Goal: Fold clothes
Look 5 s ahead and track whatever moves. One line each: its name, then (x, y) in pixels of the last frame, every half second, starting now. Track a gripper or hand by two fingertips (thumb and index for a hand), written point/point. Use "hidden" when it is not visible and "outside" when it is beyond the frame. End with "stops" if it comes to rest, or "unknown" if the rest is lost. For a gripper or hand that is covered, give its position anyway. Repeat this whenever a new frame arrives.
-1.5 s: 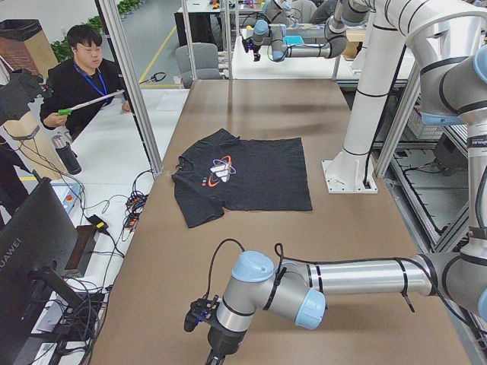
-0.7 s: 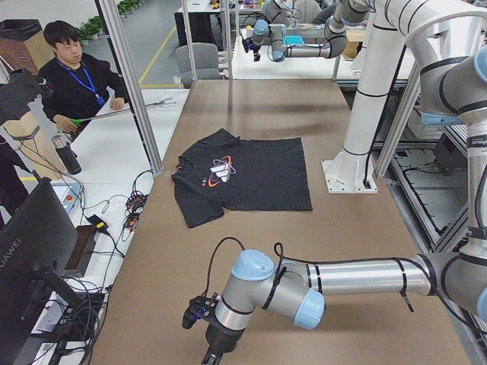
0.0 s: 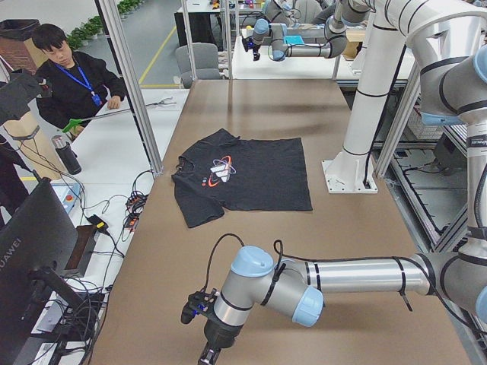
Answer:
green-handled reacher tool: (116, 113) (115, 114) (114, 114) (110, 112) (105, 110) stops
left gripper: outside outside (170, 360)/(165, 355) (164, 324)/(159, 319) (160, 274)/(154, 269) (173, 249)/(168, 245) (180, 242)/(175, 239) (186, 236)/(182, 233) (187, 229)/(184, 227) (188, 218)/(186, 216) (191, 200)/(189, 198)
right gripper: (254, 62)/(258, 60) (252, 60)/(256, 58) (250, 58)/(254, 57) (239, 71)/(243, 71) (226, 94)/(230, 93) (221, 113)/(225, 112) (222, 116)/(226, 115) (223, 119)/(226, 118) stops
hand on the left: (79, 126)/(80, 132) (76, 129)/(77, 134) (73, 131)/(73, 137) stops
hand on the right: (108, 103)/(110, 108) (101, 105)/(103, 110) (93, 107)/(95, 112) (97, 105)/(99, 111) (104, 101)/(107, 107) stops

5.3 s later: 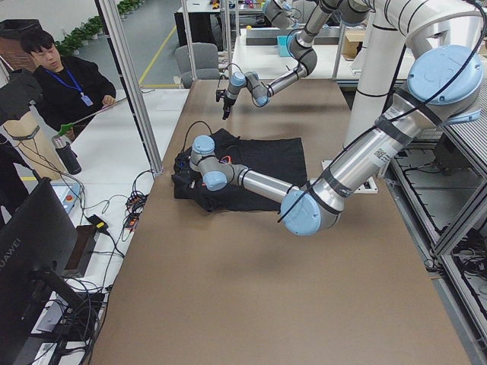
green-handled reacher tool: (103, 110) (103, 110) (103, 110) (103, 110) (103, 110) (103, 111) (103, 111) (103, 113) (103, 116) (100, 121) (95, 129)
left gripper: (193, 188)/(191, 186) (206, 179)/(204, 177) (214, 172)/(213, 171) (214, 171)/(212, 170) (213, 170)/(212, 169) (213, 170)/(212, 169) (212, 171)/(211, 169) (211, 171)/(208, 169) (209, 170)/(206, 168) (207, 171)/(203, 168) (206, 173)/(202, 170)
right gripper: (223, 120)/(226, 119) (223, 120)/(226, 119) (223, 121)/(226, 119) (223, 122)/(226, 120) (222, 123)/(225, 122) (222, 128)/(225, 126) (223, 130)/(225, 129) (221, 128)/(223, 128) (219, 127)/(221, 126) (217, 129)/(219, 128) (214, 137)/(216, 137)
hand on the left: (72, 132)/(74, 137) (72, 132)/(74, 137) (72, 131)/(74, 137) (72, 131)/(74, 137) (72, 131)/(74, 137) (72, 131)/(73, 137) (70, 131)/(72, 137) (68, 131)/(71, 137) (66, 131)/(69, 137) (65, 131)/(66, 137) (65, 130)/(64, 136)

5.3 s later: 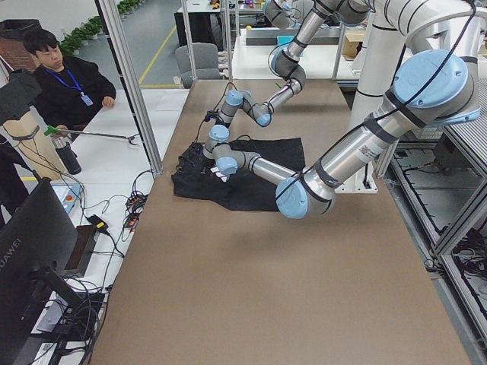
green-handled reacher tool: (91, 134) (109, 129) (122, 126) (129, 124) (135, 122) (131, 124) (126, 125) stops
left gripper: (205, 174)/(201, 172) (207, 176)/(204, 173) (220, 178)/(217, 176) (254, 182)/(249, 180) (287, 187)/(282, 184) (303, 200)/(298, 197) (317, 213)/(313, 209) (315, 212)/(311, 209) (313, 212)/(309, 208) stops
right gripper: (212, 143)/(214, 142) (216, 142)/(218, 141) (225, 141)/(228, 140) (246, 138)/(250, 137) (268, 135)/(272, 135) (280, 134)/(284, 133) (291, 133)/(296, 132) (291, 133)/(296, 132) (291, 133)/(296, 132) (293, 134)/(297, 134) (295, 136)/(298, 136)
hand on the left: (65, 129)/(62, 135) (79, 121)/(80, 125) (87, 118)/(89, 122) (83, 125)/(84, 131) (79, 132)/(78, 139) stops
hand on the right: (103, 102)/(107, 106) (93, 103)/(97, 109) (90, 102)/(94, 109) (100, 99)/(104, 104) (110, 96)/(115, 100) (113, 95)/(117, 101) (113, 94)/(116, 101) (84, 76)/(83, 79) (54, 59)/(49, 56) (45, 53)/(39, 49) (45, 53)/(39, 49)

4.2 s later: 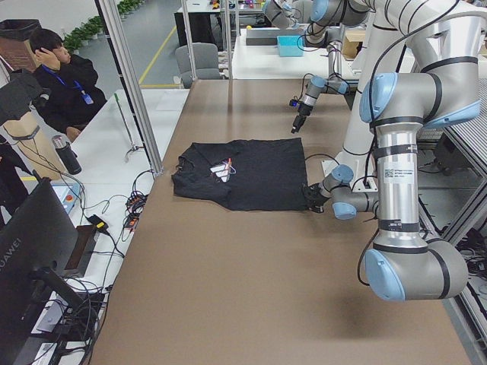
black T-shirt: (243, 174) (243, 174) (243, 174) (243, 174) (242, 172) (245, 171) (259, 168) (272, 166) (270, 166) (265, 167) (260, 168)
left gripper: (313, 211)/(309, 208) (312, 210)/(309, 207) (311, 208)/(309, 206) (310, 205)/(309, 203) (309, 195)/(308, 193) (309, 184)/(308, 183) (314, 169)/(312, 168) (318, 155)/(317, 153) (298, 158)/(296, 157) (274, 164)/(272, 163) (254, 170)/(252, 169)
right gripper: (291, 133)/(296, 132) (293, 135)/(297, 134) (295, 137)/(298, 137) (297, 138)/(299, 138) (297, 134)/(300, 134) (300, 128)/(302, 128) (310, 115)/(312, 115) (319, 103)/(322, 103) (306, 103)/(308, 103) (289, 105)/(291, 105) (274, 109)/(276, 109)
hand on the right: (46, 53)/(39, 49) (45, 53)/(39, 49) (45, 53)/(39, 49) (45, 53)/(39, 49) (45, 55)/(38, 50) (53, 60)/(47, 55) (84, 76)/(83, 76) (116, 92)/(119, 96) (118, 94)/(122, 99) stops

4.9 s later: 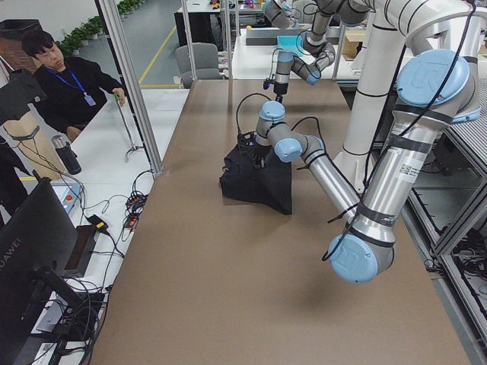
black T-shirt: (261, 167) (259, 170) (257, 172) (255, 175) (254, 175) (253, 176) (253, 176) (253, 176) (253, 176) (249, 177) (244, 179)
left gripper: (257, 168)/(255, 167) (246, 175)/(243, 174) (234, 182)/(232, 181) (222, 189)/(220, 188) (240, 200)/(237, 197) (260, 211)/(257, 207) (267, 212)/(264, 209) (274, 214)/(271, 211) (282, 215)/(279, 214) (264, 215)/(262, 213) (244, 214)/(242, 212)
right gripper: (277, 106)/(279, 106) (266, 115)/(268, 115) (255, 123)/(257, 123) (244, 131)/(246, 131) (242, 129)/(245, 129) stops

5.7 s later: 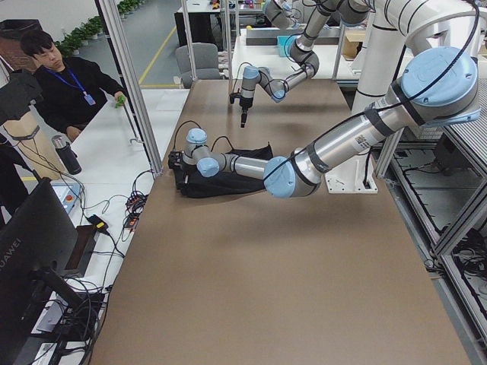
left gripper: (186, 183)/(184, 182) (178, 184)/(175, 182) (174, 185)/(170, 183) (175, 187)/(171, 185) (175, 189)/(172, 187) (176, 189)/(172, 187) (176, 190)/(173, 188) (178, 191)/(175, 188) (180, 192)/(176, 190) (181, 193)/(178, 191) (184, 193)/(180, 191)
right gripper: (241, 128)/(244, 127) (241, 129)/(244, 129) (242, 134)/(245, 134) (243, 145)/(246, 145) (245, 151)/(248, 150) (248, 151)/(250, 150) (251, 150)/(253, 149) (254, 149)/(256, 149) (257, 148)/(260, 148) (261, 147)/(264, 147) (259, 153)/(262, 153)

